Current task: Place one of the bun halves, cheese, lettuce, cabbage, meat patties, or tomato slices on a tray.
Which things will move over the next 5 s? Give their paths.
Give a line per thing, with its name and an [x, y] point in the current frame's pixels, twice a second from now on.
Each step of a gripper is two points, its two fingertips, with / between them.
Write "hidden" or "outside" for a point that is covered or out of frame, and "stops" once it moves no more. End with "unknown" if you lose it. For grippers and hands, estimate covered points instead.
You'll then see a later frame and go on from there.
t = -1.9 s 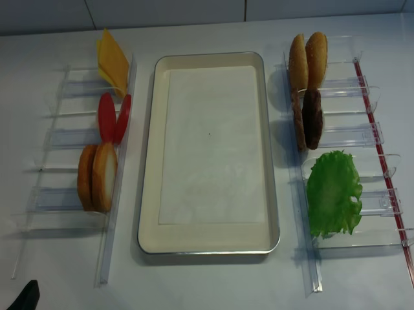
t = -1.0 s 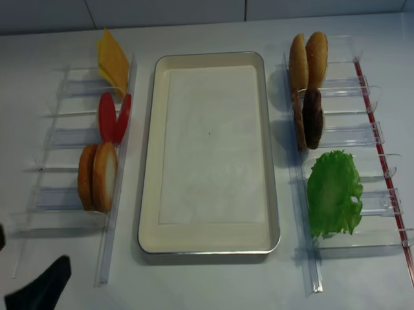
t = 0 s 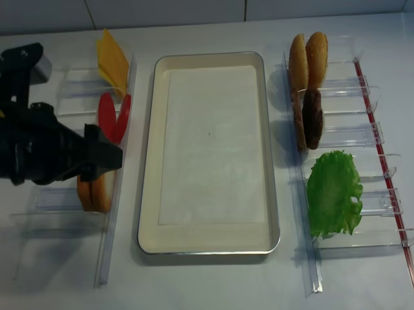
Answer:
black gripper: [122, 156]/[118, 160] [134, 156]/[113, 161] [136, 156]/[106, 164] [133, 159]/[98, 166] [138, 154]/[102, 161] [126, 162]/[91, 166] [135, 155]/[98, 162] [136, 155]/[99, 161] [131, 159]/[91, 165] [131, 162]/[89, 166] [127, 170]/[88, 169]

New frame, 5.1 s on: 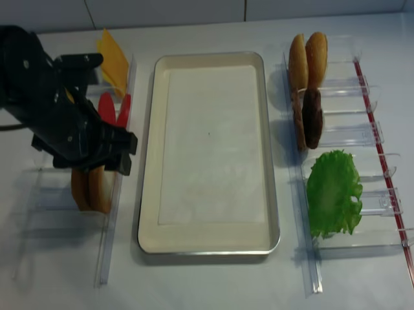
toasted bun half with pale cut face: [102, 178] [105, 180] [104, 179] [104, 171] [121, 154] [164, 122] [209, 139] [215, 152] [215, 159] [216, 165] [217, 171]
brown bun half: [83, 178] [85, 179] [88, 179] [93, 180] [97, 180] stops
black gripper: [126, 171]/[87, 170] [116, 173]/[90, 172] [105, 172]/[92, 170] [103, 164]/[90, 163] [118, 146]/[106, 146] [160, 113]/[149, 116] [203, 129]/[192, 134] [208, 141]/[198, 146] [208, 148]/[198, 153] [209, 154]/[199, 160] [209, 160]/[199, 166]

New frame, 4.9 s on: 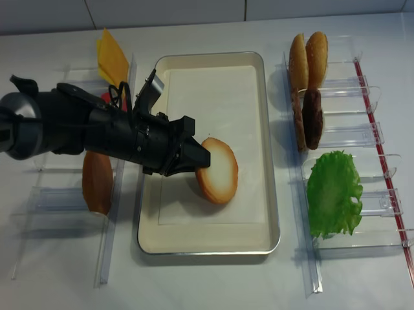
toasted bun half with pale cut face: [217, 170] [215, 173] [211, 178] stops
black gripper: [210, 160]/[199, 165] [207, 162]/[196, 167] [199, 163]/[181, 168] [198, 141]/[177, 142] [156, 112]/[134, 116] [108, 89]/[88, 127] [48, 180]/[32, 245] [7, 261]/[30, 282] [4, 279]/[41, 298] [6, 277]/[43, 296] [6, 276]/[42, 293]

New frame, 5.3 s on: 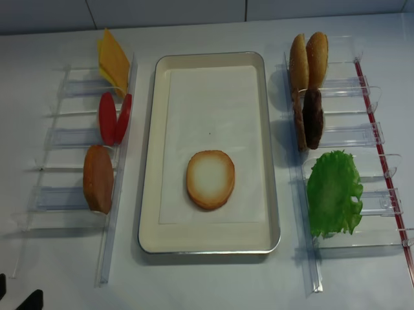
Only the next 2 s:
black gripper: [3, 274]/[41, 291] [22, 278]/[26, 280] stops

